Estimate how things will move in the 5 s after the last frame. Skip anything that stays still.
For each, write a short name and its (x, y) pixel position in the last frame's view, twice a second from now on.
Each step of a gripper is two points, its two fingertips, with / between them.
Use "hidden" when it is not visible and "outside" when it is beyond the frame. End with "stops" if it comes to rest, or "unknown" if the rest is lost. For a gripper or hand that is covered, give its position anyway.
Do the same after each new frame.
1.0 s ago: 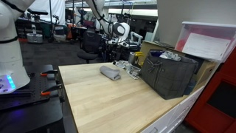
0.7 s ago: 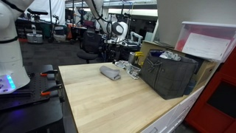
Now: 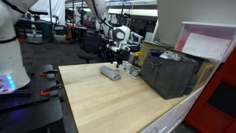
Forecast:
folded gray cloth: (110, 73) (110, 73) (111, 73) (109, 72) (104, 69) (101, 66) stops
gripper: (117, 68)/(112, 64) (113, 72)/(107, 68) (114, 75)/(107, 71) (112, 75)/(106, 71) (106, 72)/(100, 68) (104, 68)/(97, 65) (106, 62)/(99, 60) (107, 55)/(99, 53) (107, 49)/(99, 48) (104, 41)/(97, 40) (106, 36)/(99, 36)

